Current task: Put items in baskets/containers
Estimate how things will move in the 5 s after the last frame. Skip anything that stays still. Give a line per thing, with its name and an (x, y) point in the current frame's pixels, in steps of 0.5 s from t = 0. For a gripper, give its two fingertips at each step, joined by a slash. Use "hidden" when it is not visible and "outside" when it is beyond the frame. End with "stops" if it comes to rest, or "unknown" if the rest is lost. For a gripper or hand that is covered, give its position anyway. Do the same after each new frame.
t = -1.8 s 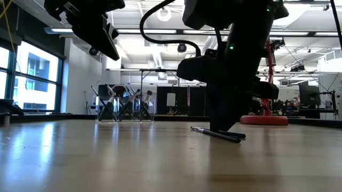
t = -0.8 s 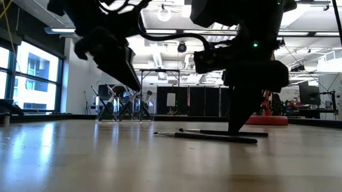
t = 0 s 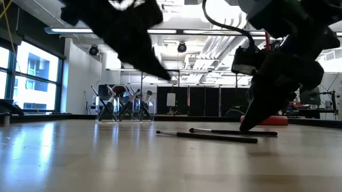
black makeup brush with rounded tip: (234, 132) (228, 131) (228, 131) (228, 131) (224, 129) (218, 121) (228, 106) (233, 95) (235, 92) (241, 95) (244, 89)
robot's left gripper: (170, 77)/(171, 75) (188, 106)/(189, 106) (190, 131)/(190, 134) (184, 139)/(184, 139) (179, 132)/(179, 132) (183, 118)/(183, 118) (195, 101)/(195, 101) (201, 91)/(201, 91) (200, 91)/(200, 91) (199, 92)/(201, 90) (175, 81)/(178, 76)
robot's right gripper: (247, 136)/(247, 136) (239, 133)/(239, 133) (238, 132)/(238, 132) (238, 132)/(238, 132) (235, 118)/(235, 119) (228, 97)/(228, 99) (228, 116)/(226, 112) (223, 112)/(221, 108) (221, 106)/(221, 105) (221, 106)/(221, 106) (242, 107)/(242, 107)

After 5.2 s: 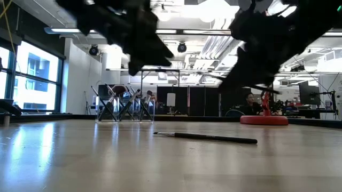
black makeup brush with rounded tip: (245, 84) (221, 53) (198, 22) (187, 10) (186, 9) (185, 8) (184, 10) (181, 21) (173, 46) (157, 54) (133, 63)
robot's left gripper: (173, 67)/(175, 60) (177, 12)/(177, 4) outside outside outside outside outside (187, 3)/(187, 2) (181, 39)/(181, 38) (165, 47)/(166, 47) (138, 52)/(139, 52)
robot's right gripper: (221, 94)/(221, 94) (193, 20)/(193, 21) (176, 5)/(176, 5) (172, 2)/(173, 3) (171, 0)/(171, 1) (171, 2)/(172, 2) (170, 4)/(171, 5) (167, 18)/(170, 24) (182, 34)/(188, 43) (228, 65)/(229, 65) (240, 77)/(240, 77)

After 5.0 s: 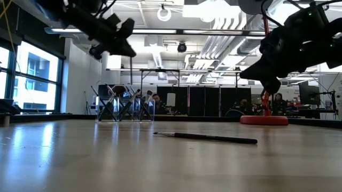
black makeup brush with rounded tip: (131, 64) (122, 66) (116, 73) (113, 87) (111, 98) (111, 100) stops
robot's left gripper: (137, 53)/(137, 53) (125, 66)/(126, 66) (116, 61)/(116, 61) (116, 79)/(116, 79) (115, 88)/(117, 87) (115, 82)/(119, 81) (126, 50)/(130, 47) (130, 48)/(132, 45) (110, 66)/(110, 66) (97, 64)/(97, 64) (93, 63)/(93, 63)
robot's right gripper: (240, 77)/(240, 77) (238, 77)/(238, 77) (238, 79)/(238, 79) (238, 79)/(238, 79) (238, 78)/(238, 78) (238, 78)/(238, 78) (238, 78)/(238, 78) (238, 76)/(238, 76) (226, 57)/(226, 57) (222, 67)/(222, 67) (225, 75)/(226, 75)

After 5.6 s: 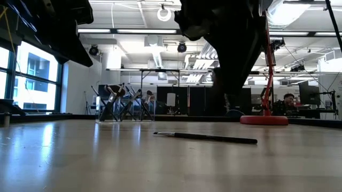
black makeup brush with flat tip: (206, 137) (206, 137) (206, 137) (206, 137) (206, 137) (206, 137) (200, 137) (191, 137) (180, 135) (172, 135) (169, 134)
robot's left gripper: (92, 63)/(92, 63) (90, 63)/(90, 63) (87, 62)/(87, 62) (89, 62)/(89, 62) (91, 63)/(91, 63) (94, 62)/(94, 62) (100, 57)/(100, 57) (102, 59)/(102, 58) (107, 97)/(105, 97) (125, 123)/(120, 122) (131, 132)/(125, 133)
robot's right gripper: (236, 93)/(239, 93) (233, 92)/(237, 93) (218, 85)/(223, 87) (202, 80)/(211, 84) (219, 122)/(223, 121) (237, 155)/(239, 151) (244, 162)/(243, 162) (226, 151)/(226, 151) (208, 146)/(208, 145) (195, 142)/(195, 141) (193, 141)/(193, 141)

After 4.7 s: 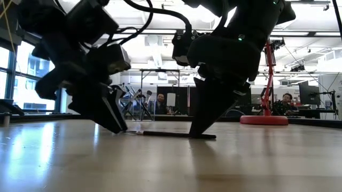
black makeup brush with flat tip: (169, 134) (169, 134) (169, 133) (169, 131) (178, 121) (197, 100) (197, 100) (198, 101) (216, 112) (196, 77) (173, 71)
robot's left gripper: (125, 129)/(120, 130) (130, 133)/(125, 133) (118, 140)/(118, 140) (121, 136)/(121, 136) (142, 112)/(142, 112) (155, 87)/(155, 87) (155, 86)/(155, 86) (158, 83)/(158, 82) (137, 59)/(137, 57) (123, 54)/(123, 52) (122, 51)/(122, 49)
robot's right gripper: (193, 141)/(193, 141) (193, 141)/(193, 141) (193, 140)/(193, 140) (188, 110)/(191, 110) (178, 102)/(182, 102) (183, 106)/(185, 102) (190, 109)/(189, 108) (196, 113)/(196, 113) (210, 123)/(210, 123) (184, 70)/(185, 71) (159, 65)/(159, 65)

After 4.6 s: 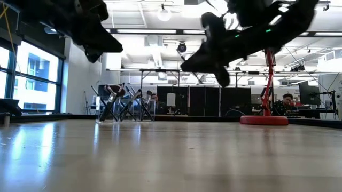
black makeup brush with flat tip: (190, 67) (168, 72) (147, 76) (142, 85) (141, 95) (141, 101) stops
robot's left gripper: (123, 50)/(123, 47) (121, 51)/(121, 48) (120, 49)/(120, 46) (120, 50)/(120, 46) (120, 50)/(121, 46) (115, 60)/(115, 57) (115, 60)/(115, 57) (119, 54)/(118, 52) (97, 44)/(95, 41) (81, 22)/(78, 19) (78, 30)/(75, 27)
robot's right gripper: (181, 69)/(181, 69) (155, 67)/(155, 67) (136, 71)/(136, 71) (136, 79)/(136, 80) (136, 81)/(137, 82) (136, 69)/(136, 70) (147, 52)/(147, 52) (151, 58)/(151, 58) (152, 52)/(152, 52) (149, 51)/(149, 51) (149, 50)/(149, 50)

